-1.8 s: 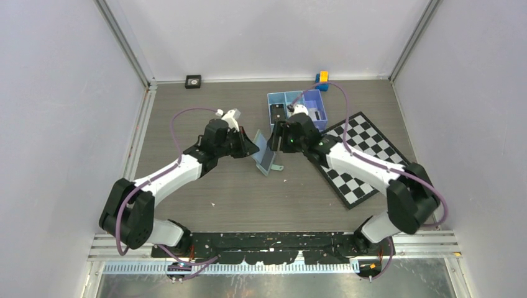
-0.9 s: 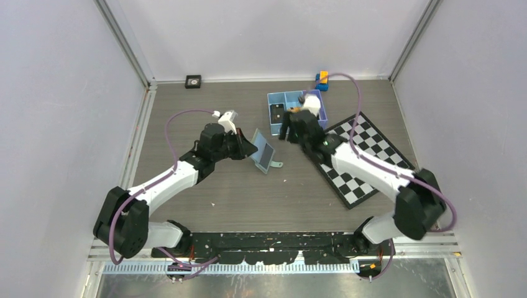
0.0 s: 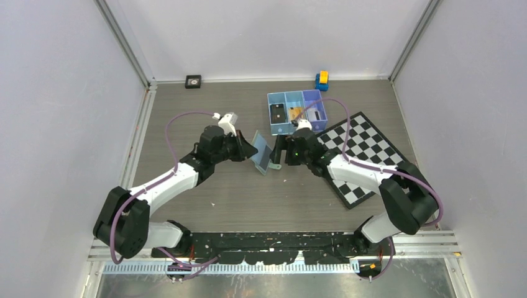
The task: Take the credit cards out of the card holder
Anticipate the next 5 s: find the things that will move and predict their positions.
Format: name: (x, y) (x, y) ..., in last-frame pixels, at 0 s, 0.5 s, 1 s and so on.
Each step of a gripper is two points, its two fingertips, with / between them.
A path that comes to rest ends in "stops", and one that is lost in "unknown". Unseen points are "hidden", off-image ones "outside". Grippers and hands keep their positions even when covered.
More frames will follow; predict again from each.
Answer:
pale green card holder: (263, 153) (262, 141) (265, 139) (268, 138) (269, 139) (269, 141) (267, 147) (264, 147) (262, 144) stops
black credit card: (265, 157) (268, 145) (272, 144) (275, 142) (277, 142) (277, 144) (275, 148) (272, 148) (270, 145) stops
robot's left gripper: (256, 150)/(256, 150) (253, 140)/(253, 139) (255, 136)/(255, 136) (257, 136)/(257, 136) (253, 137)/(253, 137) (237, 140)/(243, 138) (262, 145)/(262, 145) (262, 145)/(264, 145) (263, 144)/(265, 143) (263, 138)/(264, 137) (263, 140)/(265, 139)
robot's right gripper: (272, 155)/(292, 155) (276, 141)/(289, 145) (277, 139)/(286, 143) (277, 137)/(282, 140) (279, 139)/(279, 139) (281, 140)/(282, 140) (277, 149)/(278, 149) (273, 145)/(274, 146) (273, 144)/(273, 144) stops

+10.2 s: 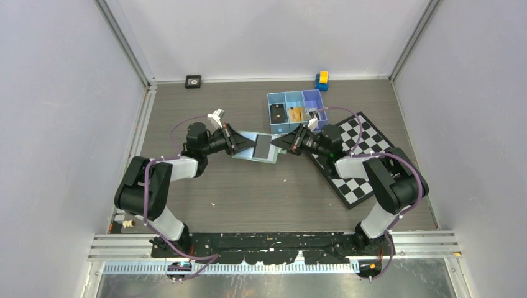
pale green card holder: (256, 147) (256, 145) (256, 145) (255, 146) (256, 145) (257, 144) (261, 142) (264, 139) (261, 141) stops

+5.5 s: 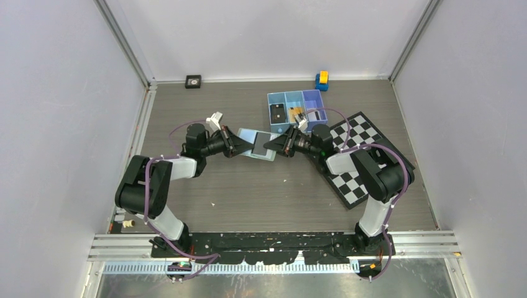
pale green card holder: (257, 144) (256, 142) (260, 142) (259, 142) (260, 141) (260, 141) (261, 143) (266, 148) (267, 155) stops
black credit card: (261, 143) (260, 141) (257, 140) (259, 140) (262, 139) (263, 139) (260, 139) (243, 137) (236, 133) (251, 140) (256, 139)
robot's left gripper: (253, 145)/(253, 145) (252, 143)/(252, 143) (249, 142)/(249, 141) (252, 142)/(252, 142) (255, 141)/(255, 141) (257, 142)/(258, 140) (260, 143)/(260, 143) (239, 140)/(239, 139) (233, 137)/(233, 137) (247, 143)/(247, 143) (252, 142)/(252, 142)
robot's right gripper: (265, 145)/(266, 146) (267, 144)/(267, 145) (270, 143)/(270, 144) (269, 139)/(270, 142) (269, 141)/(269, 141) (269, 141)/(269, 141) (269, 141)/(269, 142) (275, 147)/(275, 148) (274, 153)/(280, 158) (273, 143)/(283, 148) (268, 145)/(272, 146)

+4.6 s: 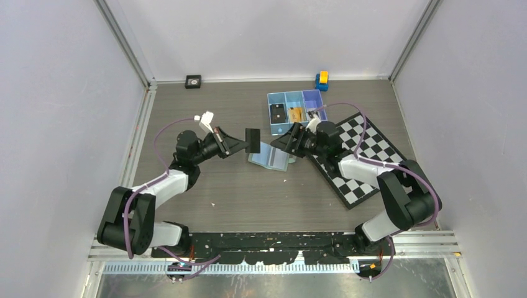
pale green card holder: (269, 156) (269, 156) (269, 156) (269, 156) (269, 156) (269, 156) (269, 156) (269, 156) (269, 154) (270, 150) (270, 146)
black credit card: (253, 141) (257, 140) (263, 141) (273, 133) (286, 109) (280, 110) stops
robot's left gripper: (248, 143)/(248, 143) (252, 142)/(252, 142) (258, 144)/(258, 144) (245, 146)/(254, 143) (235, 151)/(249, 145) (237, 151)/(250, 144) (239, 155)/(253, 147) (246, 155)/(259, 148) (260, 156)/(261, 155) (262, 152)/(262, 152) (259, 144)/(259, 144)
robot's right gripper: (272, 144)/(281, 148) (268, 144)/(271, 145) (263, 149)/(264, 149) (275, 138)/(276, 139) (284, 118)/(284, 118) (279, 115)/(279, 116) (277, 121)/(290, 123) (283, 154)/(302, 155) (280, 156)/(295, 158) (274, 149)/(294, 152) (281, 142)/(300, 148)

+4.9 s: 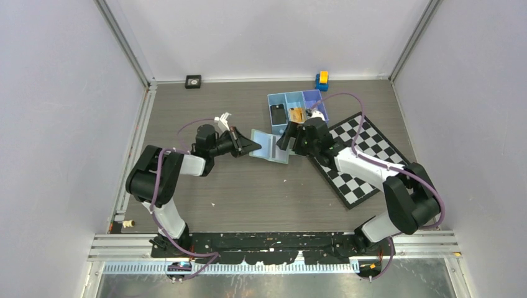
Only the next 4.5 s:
pale green card holder: (270, 147) (268, 142) (265, 137) (265, 136) (265, 137) (266, 140) stops
robot's left gripper: (260, 146)/(260, 146) (255, 137)/(255, 137) (255, 136)/(255, 136) (255, 138)/(256, 138) (255, 138)/(256, 138) (256, 137)/(256, 137) (257, 143)/(257, 143) stops
robot's right gripper: (279, 143)/(298, 147) (281, 139)/(297, 146) (284, 140)/(293, 144) (278, 142)/(288, 146) (288, 137)/(297, 141) (283, 144)/(293, 148) (281, 145)/(292, 150) (288, 141)/(301, 149) (285, 144)/(298, 151) (277, 146)/(289, 151)

